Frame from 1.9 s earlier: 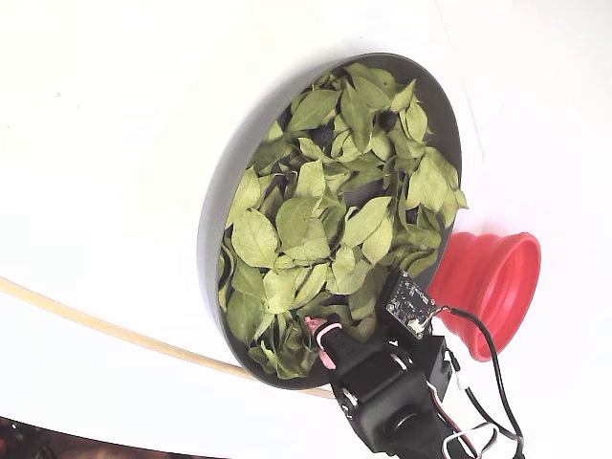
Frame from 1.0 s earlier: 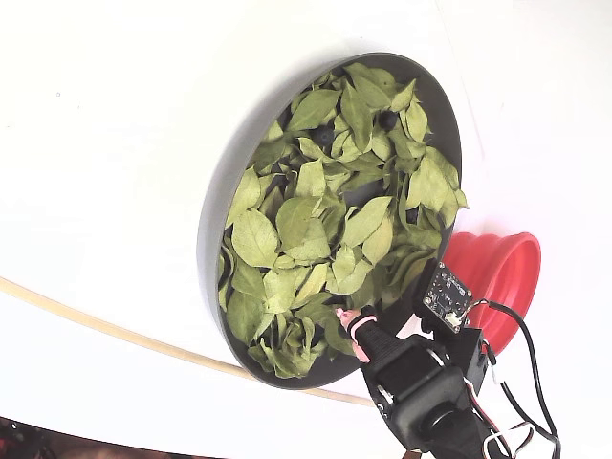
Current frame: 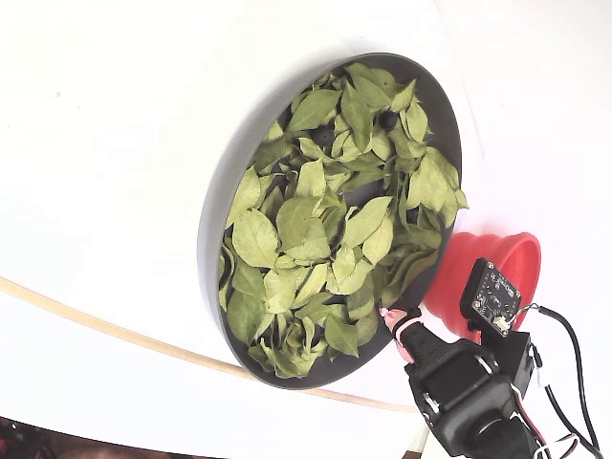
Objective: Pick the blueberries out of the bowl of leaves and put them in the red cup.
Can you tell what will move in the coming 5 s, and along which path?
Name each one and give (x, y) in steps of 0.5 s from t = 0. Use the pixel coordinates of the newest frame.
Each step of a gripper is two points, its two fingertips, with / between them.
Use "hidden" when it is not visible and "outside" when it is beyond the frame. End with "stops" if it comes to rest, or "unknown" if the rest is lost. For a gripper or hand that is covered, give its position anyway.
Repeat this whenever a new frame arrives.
dark blueberry: (393, 323) (423, 324) (437, 330) (465, 326) (497, 318) (506, 315) (509, 310) hidden hidden hidden hidden
gripper: (397, 327)/(395, 323) (426, 322)/(424, 318) (443, 328)/(441, 325) (474, 325)/(472, 322) (511, 318)/(510, 314) (511, 315)/(510, 311) (514, 311)/(513, 307) (525, 304)/(522, 296) (524, 296)/(520, 283) (515, 266)/(510, 254) (498, 244)/(493, 232)

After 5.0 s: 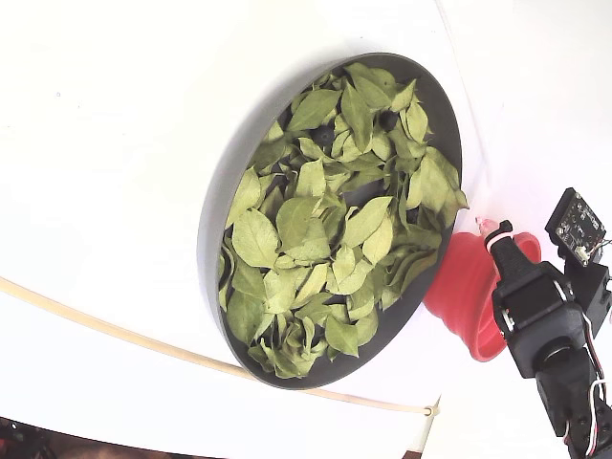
green leaf: (357, 117) (357, 117) (357, 117) (357, 117) (357, 117) (357, 117) (357, 117) (357, 117) (358, 118) (354, 125) (351, 131)
gripper: (498, 244)/(493, 232) (488, 216)/(483, 204) (468, 199)/(462, 187) (438, 180)/(431, 168) (436, 166)/(429, 153) (423, 153)/(417, 140) (418, 145)/(413, 132) (415, 137)/(409, 124) (416, 132)/(411, 119) (404, 123)/(399, 110) (392, 125)/(386, 112)

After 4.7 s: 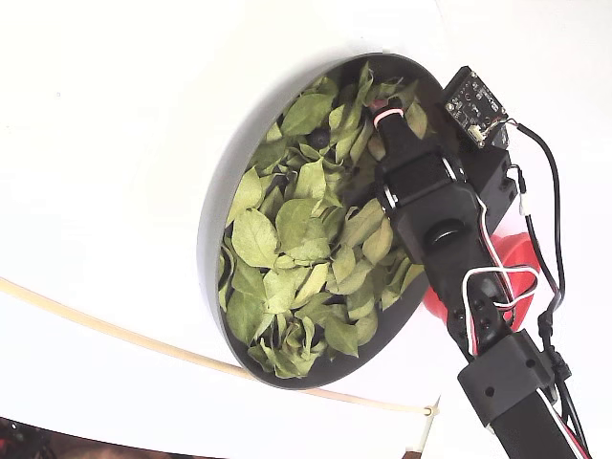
gripper: (394, 126)/(388, 113) (393, 125)/(389, 117) (390, 127)/(388, 123) (392, 134)/(390, 129) (397, 140)/(395, 136) (407, 153)/(405, 149) (427, 168)/(425, 164) (446, 195)/(445, 192) (459, 218)/(458, 215) (470, 245)/(468, 241) (501, 266)/(500, 263)

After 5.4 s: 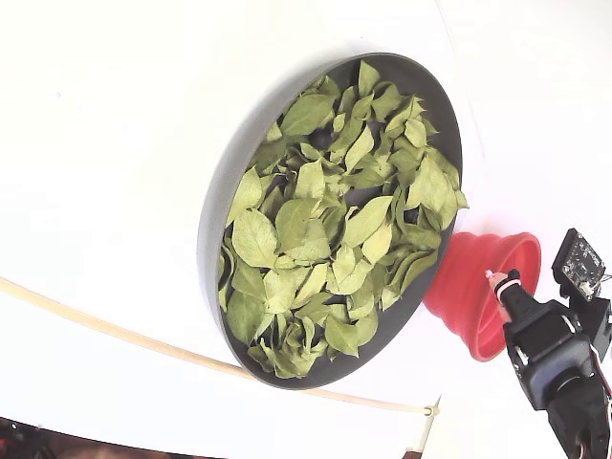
gripper: (502, 286)/(501, 283) (523, 312)/(522, 309) (522, 322)/(521, 319) (522, 318)/(519, 304) (521, 306)/(518, 293) (527, 292)/(524, 279) (528, 274)/(525, 262) (493, 262)/(488, 250) (503, 242)/(497, 230) (483, 230)/(475, 219) (459, 217)/(450, 206)

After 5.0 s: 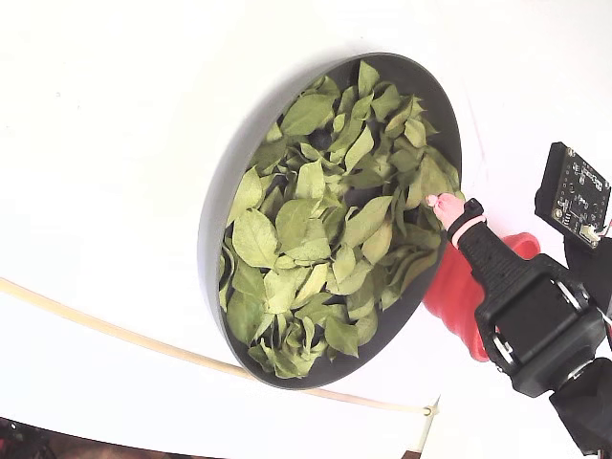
gripper: (459, 217)/(450, 206) (428, 202)/(418, 192) (389, 200)/(378, 190) (378, 180)/(367, 169) (365, 171)/(354, 159) (362, 161)/(352, 150) (353, 158)/(343, 146) (346, 152)/(336, 140) (345, 144)/(336, 132) (337, 148)/(326, 136) (339, 146)/(331, 137)

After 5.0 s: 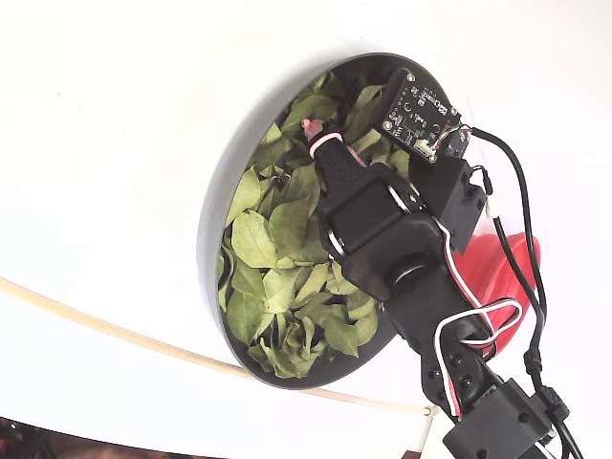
green leaf: (341, 136) (341, 136) (341, 138) (343, 150) (359, 160) (385, 167) (415, 187) (442, 207) (472, 229) (500, 252) (512, 272)
gripper: (339, 146)/(331, 137) (338, 144)/(335, 140) (337, 151)/(333, 147) (337, 158)/(334, 155) (359, 161)/(356, 158) (376, 175)/(373, 171) (399, 199)/(396, 195) (418, 221)/(416, 218) (444, 240)/(443, 236) (474, 263)/(472, 259) (485, 283)/(483, 280)

